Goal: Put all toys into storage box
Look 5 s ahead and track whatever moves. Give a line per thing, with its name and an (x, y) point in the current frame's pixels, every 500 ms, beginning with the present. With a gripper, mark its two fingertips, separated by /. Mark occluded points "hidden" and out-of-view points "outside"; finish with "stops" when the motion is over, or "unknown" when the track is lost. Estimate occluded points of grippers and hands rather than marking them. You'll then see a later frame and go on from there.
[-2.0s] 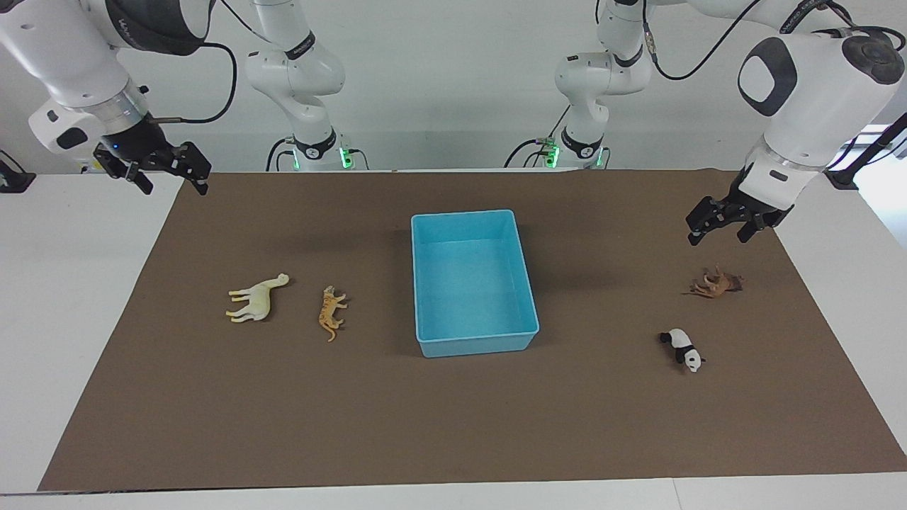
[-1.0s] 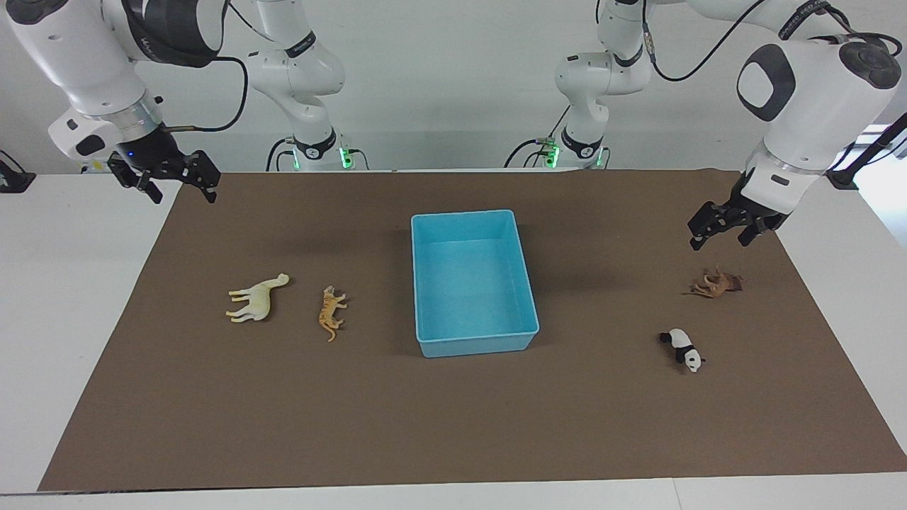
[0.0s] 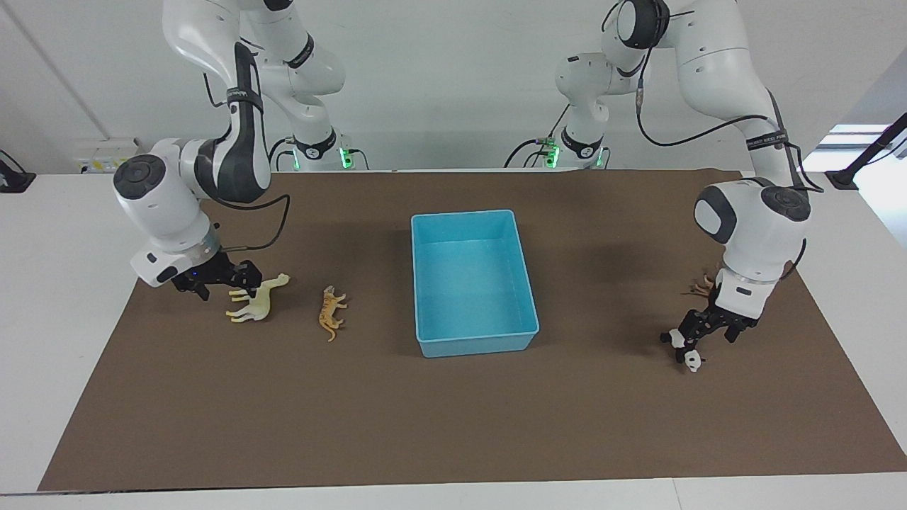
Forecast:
black and white toy panda: (683, 348) (683, 348) (683, 348) (685, 341) (587, 310) (513, 294) (509, 308) (509, 319) stops
cream toy llama: (256, 299) (256, 299) (256, 299) (256, 299) (252, 301) (248, 302) (247, 301) (295, 286) (395, 261) (462, 258) (459, 268)
robot's left gripper: (693, 348)/(731, 340) (683, 357)/(719, 349) (674, 354)/(689, 350) (670, 341)/(685, 335) (532, 304)/(547, 296) (489, 305)/(503, 298) (490, 304)/(517, 292) (556, 302)/(589, 284) (684, 284)/(727, 280) (720, 259)/(764, 268) (717, 266)/(759, 274)
robot's right gripper: (208, 297)/(252, 295) (229, 301)/(271, 298) (234, 301)/(275, 299) (241, 305)/(274, 303) (248, 306)/(265, 305) (240, 306)/(258, 306) (240, 302)/(258, 304) (278, 290)/(296, 294) (385, 262)/(402, 267) (454, 259)/(471, 263) (450, 267)/(472, 272)

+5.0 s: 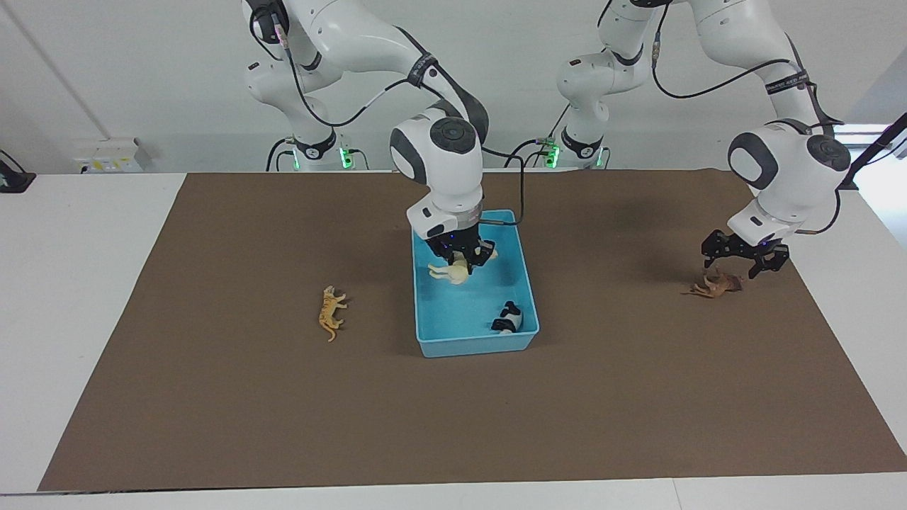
cream toy llama: (459, 266) (458, 294) (458, 299) stops
brown toy lion: (717, 285) (717, 285) (717, 285) (714, 285) (713, 285) (659, 280) (593, 284) (503, 309) (496, 318) (491, 327) (495, 327)
robot's left gripper: (716, 266)/(758, 274) (715, 269)/(757, 278) (709, 278)/(749, 287) (703, 280)/(739, 288) (708, 285)/(722, 287) (676, 279)/(690, 278) (559, 294)/(572, 290) (490, 312)/(503, 308) (486, 319)/(509, 312) (492, 317)/(529, 305) (603, 286)/(635, 266)
robot's right gripper: (450, 267)/(471, 272) (420, 274)/(460, 284) (335, 284)/(382, 291) (274, 304)/(317, 309) (285, 297)/(326, 298) (299, 299)/(338, 299) (307, 301)/(346, 301) (311, 304)/(344, 304) (311, 307)/(341, 307) (316, 310)/(337, 310) (317, 303)/(330, 304)

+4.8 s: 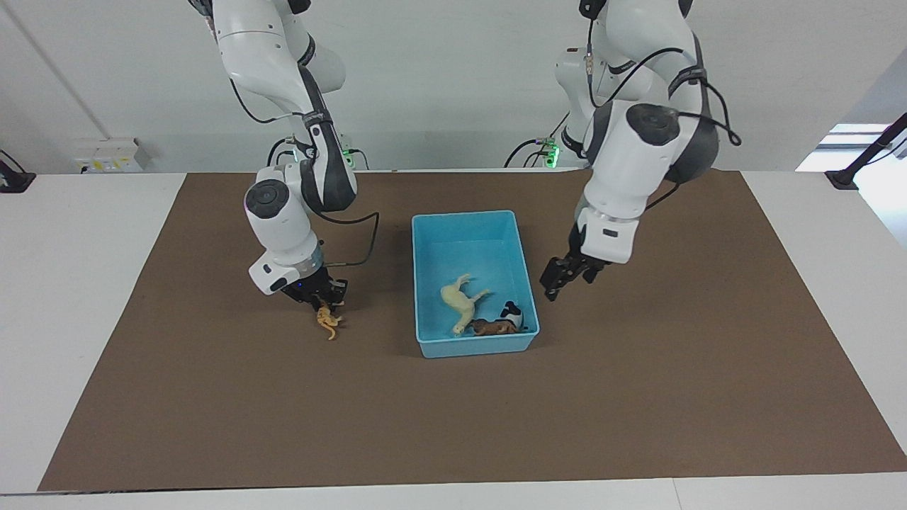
orange toy tiger: (327, 312) (353, 286) (463, 242) (476, 259) (486, 273) stops
robot's left gripper: (551, 298)/(586, 281) (669, 264)/(704, 247) (683, 248)/(726, 239) (705, 242)/(748, 235) (695, 242)/(738, 236) (705, 231)/(748, 225) (701, 226)/(744, 220) stops
robot's right gripper: (319, 310)/(333, 310) (365, 268)/(380, 271) (455, 238)/(470, 241) (456, 249)/(472, 252) (426, 251)/(467, 259) (306, 263)/(357, 261) (220, 208)/(274, 206) (183, 207)/(235, 208) stops

